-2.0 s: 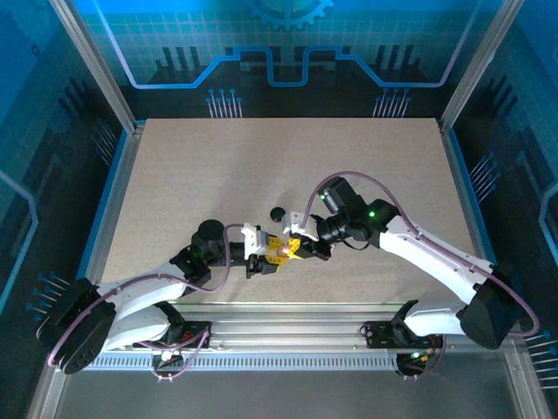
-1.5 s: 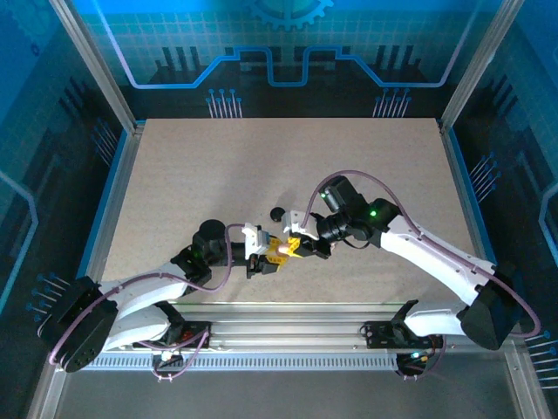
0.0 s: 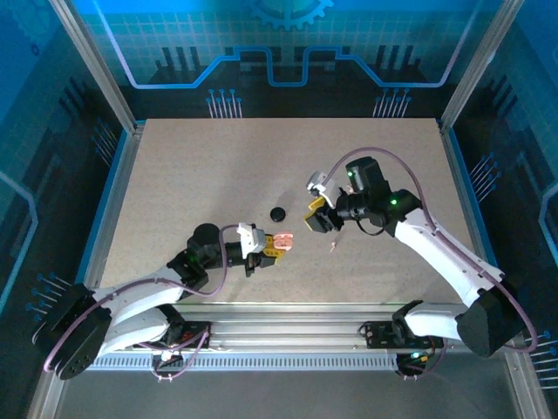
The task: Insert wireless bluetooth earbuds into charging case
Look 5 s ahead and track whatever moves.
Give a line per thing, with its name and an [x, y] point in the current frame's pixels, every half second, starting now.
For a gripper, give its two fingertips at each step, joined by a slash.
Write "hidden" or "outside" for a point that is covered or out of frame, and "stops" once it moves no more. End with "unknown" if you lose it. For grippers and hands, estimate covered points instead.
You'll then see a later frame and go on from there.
pink charging case: [282, 242] [274, 241] [272, 241] [270, 242] [271, 242] [274, 240] [278, 233] [280, 227] [279, 225] stops
pink wireless earbud: [333, 246] [333, 246] [333, 246] [333, 246] [333, 246] hidden hidden [287, 223] [282, 223] [279, 223] [278, 221]
robot's left gripper: [283, 245]/[284, 250] [274, 244]/[276, 249] [270, 245]/[272, 249] [270, 244]/[271, 249] [270, 244]/[271, 249] [272, 243]/[274, 248] [278, 238]/[280, 242] [280, 231]/[282, 236] [280, 230]/[283, 234] stops
robot's right gripper: [305, 215]/[312, 205] [321, 235]/[332, 234] [332, 240]/[343, 241] [332, 242]/[341, 243] [334, 242]/[339, 242] [335, 232]/[339, 232] [318, 207]/[321, 207] [295, 212]/[299, 210] [283, 219]/[287, 217] [281, 219]/[284, 216] [282, 214]/[286, 211]

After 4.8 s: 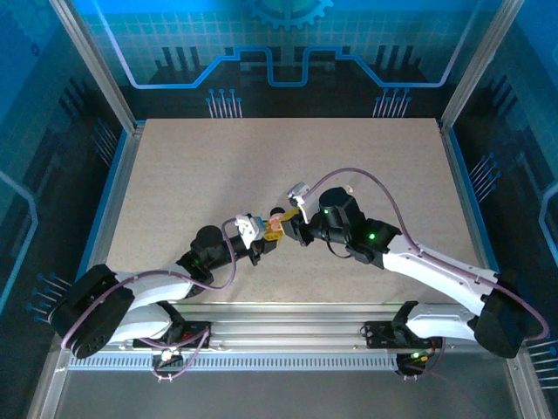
robot's right gripper: [282, 216]/[285, 213] [282, 213]/[286, 210] [280, 212]/[284, 208] [280, 213]/[284, 208] [280, 215]/[285, 210] [283, 211]/[288, 205] [290, 204]/[298, 199] [288, 217]/[295, 216] [279, 219]/[287, 219] [276, 218]/[283, 218] [277, 220]/[282, 219]

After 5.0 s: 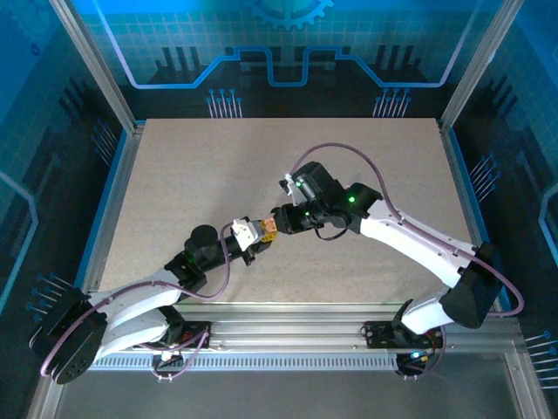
robot's right gripper: [277, 220]/[282, 219] [281, 214]/[285, 214] [279, 215]/[283, 215] [277, 217]/[281, 216] [275, 219]/[280, 218] [271, 222]/[282, 219] [276, 222]/[286, 221] [271, 223]/[279, 223] [270, 221]/[278, 220] [268, 218]/[277, 217] [266, 218]/[274, 217]

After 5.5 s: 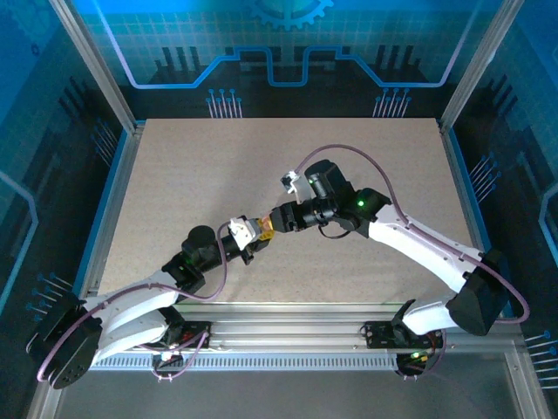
robot's right gripper: [270, 218]/[279, 215] [266, 219]/[274, 217] [295, 201]/[303, 200] [342, 180]/[352, 181] [342, 174]/[352, 175] [343, 180]/[352, 181] [342, 186]/[349, 186] [335, 195]/[342, 194] [343, 188]/[353, 187] [343, 191]/[352, 188] [346, 194]/[354, 191]

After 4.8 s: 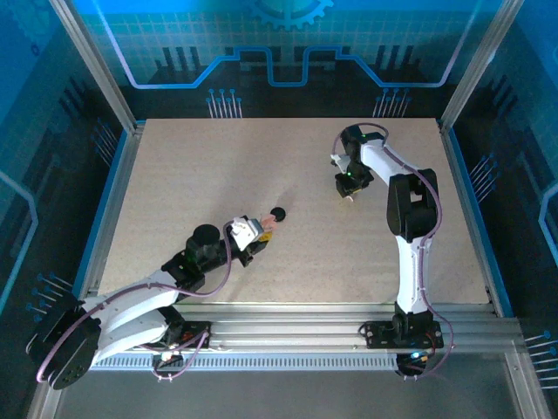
pink charging case: [268, 223] [269, 223] [269, 223] [272, 216] [271, 209] [270, 206] [269, 205] [267, 205] stops
pink wireless earbud: [268, 226] [269, 225] [269, 225] [272, 219] [271, 212] [270, 210] [269, 209] [267, 208] stops
pink wireless earbud: [350, 197] [350, 197] [350, 196] hidden [282, 197] [277, 199] [272, 201] [269, 201] [267, 202] stops
robot's left gripper: [266, 228]/[269, 232] [267, 228]/[270, 232] [267, 229]/[270, 233] [271, 221]/[274, 225] [271, 213]/[274, 217] [269, 209]/[273, 213] [269, 209]/[273, 213] stops
robot's right gripper: [347, 193]/[355, 190] [347, 196]/[353, 193] [346, 194]/[350, 192] [315, 177]/[319, 177] [288, 192]/[291, 191] [281, 189]/[285, 189] [274, 191]/[278, 191] [271, 194]/[275, 194] [269, 195]/[272, 194] [268, 191]/[272, 190] [265, 190]/[270, 189]

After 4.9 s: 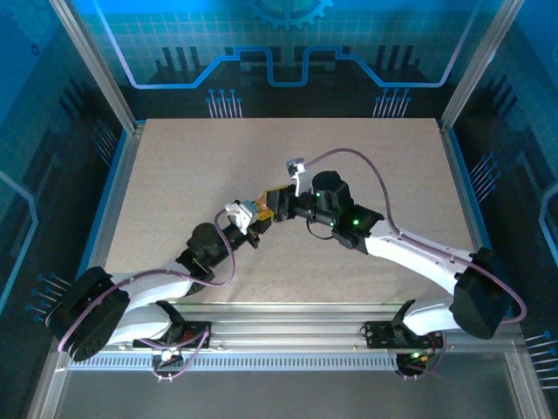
robot's left gripper: [269, 205]/[272, 208] [268, 205]/[272, 209] [268, 206]/[271, 209] [267, 203]/[271, 206] [266, 202]/[270, 205] [265, 201]/[268, 204] [265, 202]/[269, 206] [265, 204]/[269, 207] [265, 204]/[269, 207] [265, 204]/[269, 207] [274, 217]/[277, 221]
robot's right gripper: [266, 189]/[270, 188] [267, 194]/[271, 193] [268, 195]/[272, 194] [268, 189]/[272, 187] [262, 185]/[266, 183] [263, 186]/[267, 183] [263, 190]/[267, 188] [262, 193]/[268, 189] [260, 193]/[270, 189] [267, 190]/[281, 184] [271, 197]/[280, 189]

